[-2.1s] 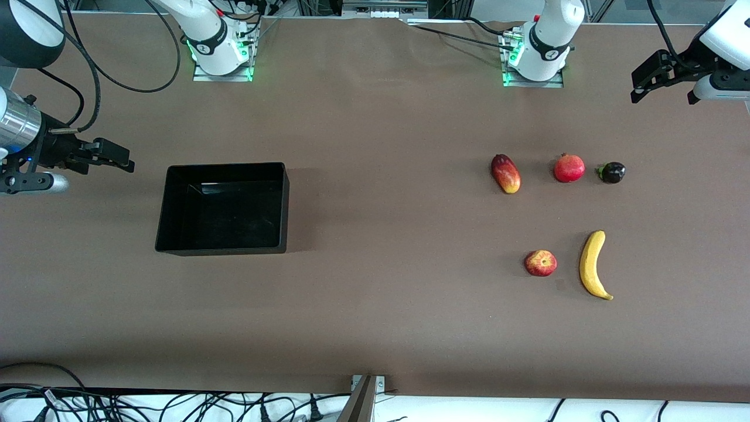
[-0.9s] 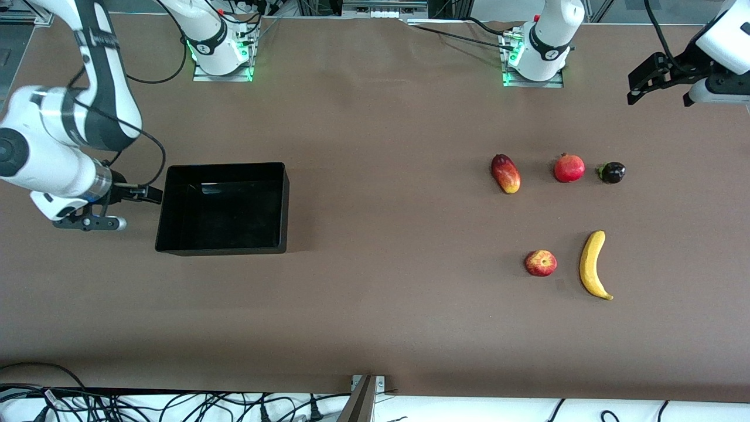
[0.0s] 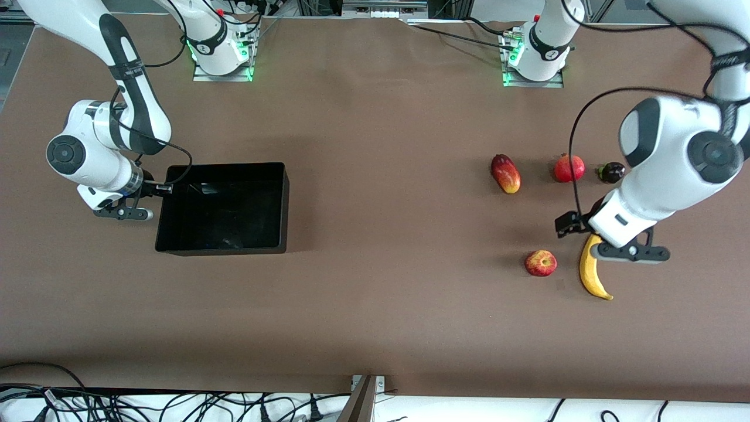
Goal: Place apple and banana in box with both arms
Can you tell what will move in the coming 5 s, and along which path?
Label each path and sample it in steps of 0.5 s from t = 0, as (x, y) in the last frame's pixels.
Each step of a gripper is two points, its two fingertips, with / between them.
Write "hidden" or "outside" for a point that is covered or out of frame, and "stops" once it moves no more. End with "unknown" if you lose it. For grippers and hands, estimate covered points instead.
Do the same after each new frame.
black box: (223, 209) (218, 214) (271, 220) (346, 210) (401, 209) (418, 208) (424, 207) stops
red-yellow apple: (540, 263) (540, 263) (540, 263) (540, 263) (540, 262) (540, 262) (531, 233) hidden hidden hidden hidden
robot's left gripper: (560, 234)/(599, 237) (537, 261)/(572, 263) (531, 266)/(563, 267) (524, 267)/(556, 268) (525, 270)/(548, 270) (524, 270)/(547, 270) (520, 248)/(545, 247) (449, 196)/(475, 193) (401, 189)/(425, 185) (393, 193)/(414, 189) (393, 194)/(414, 189)
robot's right gripper: (147, 192)/(171, 195) (163, 195)/(166, 195) (208, 201)/(210, 201) (292, 185)/(294, 185) (350, 186)/(352, 186) (365, 185)/(367, 185) (361, 189)/(378, 190) (307, 190)/(344, 195) (208, 174)/(248, 180) (137, 137)/(178, 142) (93, 120)/(135, 122)

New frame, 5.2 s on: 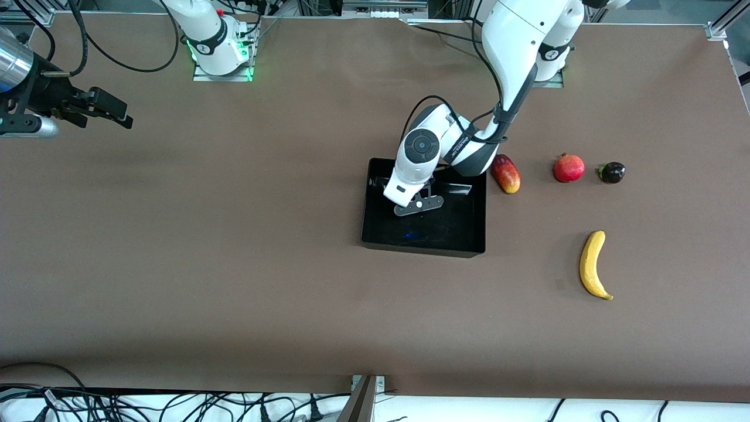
yellow banana: (593, 266) (593, 266) (593, 266) (593, 266) (593, 266) (593, 266) (593, 266) (593, 268) (594, 269) (569, 246) (500, 209)
robot's left gripper: (393, 195)/(415, 189) (401, 201)/(431, 192) (527, 242)/(563, 239) (574, 263)/(608, 270) (573, 267)/(606, 274) (576, 267)/(608, 274) (576, 267)/(605, 274) (582, 270)/(594, 273) (581, 270)/(593, 273) (555, 251)/(568, 253) (485, 220)/(498, 219)
robot's right gripper: (85, 120)/(127, 122) (79, 120)/(123, 121) (65, 121)/(112, 123) (59, 123)/(107, 125) stops

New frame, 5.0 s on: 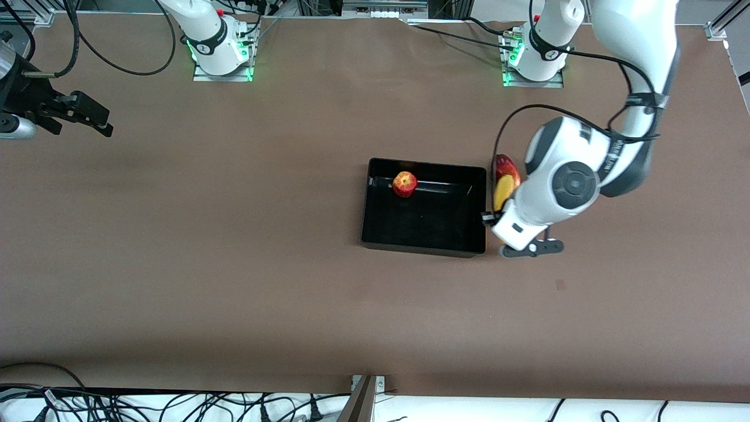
yellow banana: (505, 211) (460, 198) (440, 197) (436, 201) (436, 203) stops
robot's left gripper: (490, 222)/(503, 221) (450, 208)/(462, 205) (428, 210)/(440, 206) (424, 214)/(435, 211) (424, 214)/(434, 210) (420, 216)/(439, 209) (420, 217)/(449, 208) (482, 194)/(519, 188) (565, 148)/(610, 147) (612, 132)/(659, 137) (638, 123)/(689, 128)

